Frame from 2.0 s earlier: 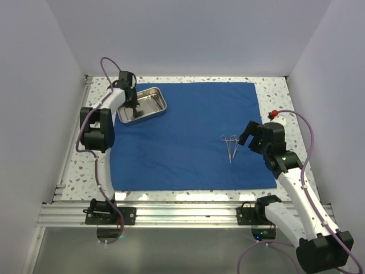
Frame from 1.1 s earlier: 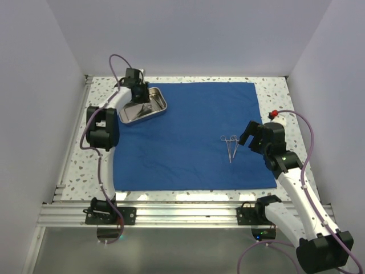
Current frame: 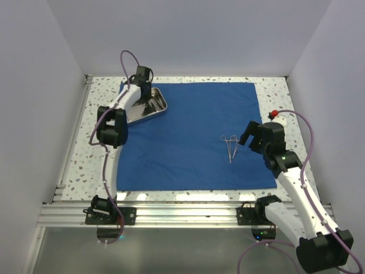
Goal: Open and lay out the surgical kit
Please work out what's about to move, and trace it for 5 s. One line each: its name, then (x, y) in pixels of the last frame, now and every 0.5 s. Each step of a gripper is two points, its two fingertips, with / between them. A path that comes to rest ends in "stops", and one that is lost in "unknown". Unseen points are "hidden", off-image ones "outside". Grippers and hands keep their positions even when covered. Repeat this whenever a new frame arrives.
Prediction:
steel scissors: (141, 106) (140, 106) (137, 107) (136, 107) (135, 107) (135, 106) (135, 107) (134, 104) (133, 96) (133, 92) (136, 91)
robot's left gripper: (147, 100)/(147, 100) (143, 101)/(143, 101) (140, 97)/(140, 97) (131, 104)/(141, 105) (136, 101)/(141, 101) (139, 98)/(139, 98) (136, 104)/(136, 104) (133, 104)/(133, 104) (129, 79)/(129, 79) (132, 70)/(136, 70) (121, 88)/(130, 85)

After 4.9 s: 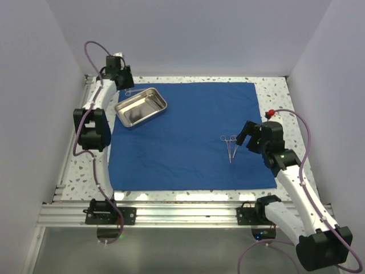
steel tray: (141, 107) (141, 107) (149, 116) stops
steel scissors: (136, 91) (136, 91) hidden (136, 91) (136, 91) hidden (136, 91) (136, 91) (136, 93) (135, 96) (124, 100)
steel tweezers: (152, 103) (152, 103) (160, 115) stops
robot's left gripper: (124, 87)/(133, 85) (133, 96)/(139, 93) (150, 100)/(157, 98) (128, 81)/(138, 79) (129, 84)/(138, 86) (138, 90)/(145, 94) (139, 87)/(146, 91) (135, 87)/(146, 92) (145, 97)/(148, 99) (143, 97)/(143, 97) (126, 94)/(126, 94)
robot's right gripper: (238, 137)/(256, 144) (238, 137)/(257, 144) (238, 137)/(257, 144) (238, 137)/(256, 144) (233, 139)/(251, 145) (230, 139)/(248, 144) stops

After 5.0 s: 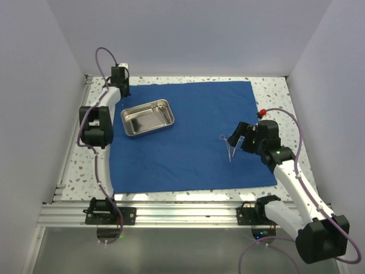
steel scissors: (123, 100) (121, 96) (144, 72) (190, 116) (218, 143) (222, 125) (210, 137) (201, 136) (202, 138) (204, 139) (207, 139)
robot's left gripper: (125, 93)/(125, 93) (123, 88)/(123, 88) (148, 64)/(148, 64) (201, 110)/(201, 110) (223, 136)/(223, 136) (228, 123)/(228, 123) (217, 134)/(217, 134) (203, 127)/(203, 127) (208, 132)/(208, 132) (210, 130)/(210, 130) (214, 130)/(214, 130)
robot's right gripper: (229, 139)/(246, 145) (229, 139)/(247, 145) (229, 139)/(247, 145) (235, 136)/(253, 142) (240, 135)/(258, 142) (240, 135)/(258, 142) (231, 128)/(244, 132) (227, 124)/(232, 120) (227, 121)/(224, 115) (225, 125)/(225, 118) (221, 121)/(222, 118)

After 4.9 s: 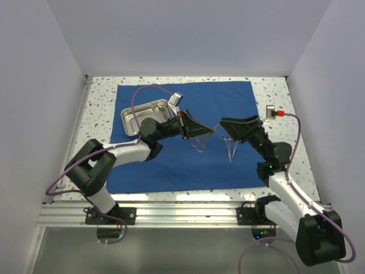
steel scissors: (206, 139) (212, 139) (213, 139) (214, 139) (224, 133) (219, 135) (203, 131) (200, 130) (201, 133) (198, 132) (185, 148)
robot's left gripper: (213, 130)/(213, 130) (219, 130)/(219, 130) (219, 129)/(219, 129) (211, 112)/(211, 119) (201, 107)/(210, 118) (210, 127)/(212, 124) (199, 124)/(199, 129) (196, 120)/(199, 131) (202, 137)/(202, 137) (198, 139)/(198, 139) (180, 157)/(180, 157)
robot's right gripper: (221, 121)/(222, 118) (221, 119)/(221, 119) (224, 120)/(224, 120) (225, 121)/(225, 121) (233, 117)/(233, 117) (220, 121)/(221, 121) (198, 118)/(198, 118) (196, 113)/(196, 113) (195, 115)/(195, 115) (191, 118)/(207, 106) (205, 134)/(221, 115)

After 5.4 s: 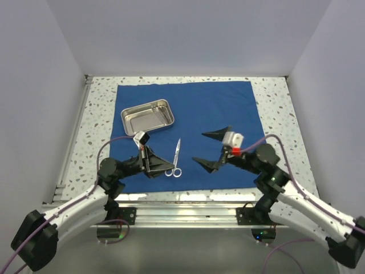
steel scissors: (176, 159) (174, 151) (173, 153) (173, 154) (171, 154) hidden hidden (218, 143) (221, 151) (221, 158) (221, 158)
robot's left gripper: (174, 164)/(174, 164) (173, 154)/(173, 154) (172, 158)/(172, 158) (172, 159)/(172, 159) (170, 158)/(170, 158) (178, 154)/(173, 146) (175, 134)/(174, 131) (171, 138)/(175, 136) (170, 144)/(173, 143) (168, 144)/(171, 144) (159, 129)/(168, 128)
robot's right gripper: (192, 157)/(201, 134) (172, 168)/(182, 147) (174, 160)/(187, 139) (162, 162)/(170, 145) (159, 156)/(163, 149) (170, 146)/(170, 146) (185, 138)/(185, 138) (213, 125)/(213, 125) (216, 152)/(216, 152) (217, 149)/(225, 150) (231, 133)/(243, 134)

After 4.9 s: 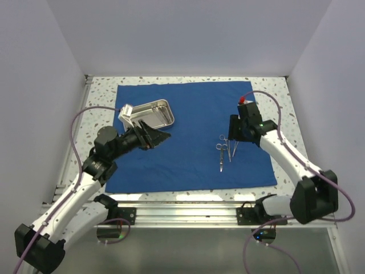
robot's left gripper: (162, 134)/(169, 134) (159, 107)/(171, 107) (153, 106)/(164, 104) (154, 110)/(161, 110) (157, 110)/(157, 110) (155, 111)/(155, 111) (154, 111)/(154, 111) (157, 110)/(157, 110) (160, 110)/(160, 110) (160, 107)/(160, 107) (160, 105)/(160, 105)
robot's right gripper: (230, 136)/(240, 137) (227, 140)/(238, 140) (223, 139)/(234, 139) (221, 139)/(232, 139) (221, 140)/(232, 140) (221, 140)/(231, 140) (220, 140)/(231, 140) (207, 142)/(217, 141) (170, 122)/(173, 121) (158, 119)/(162, 119) (155, 117)/(160, 117)

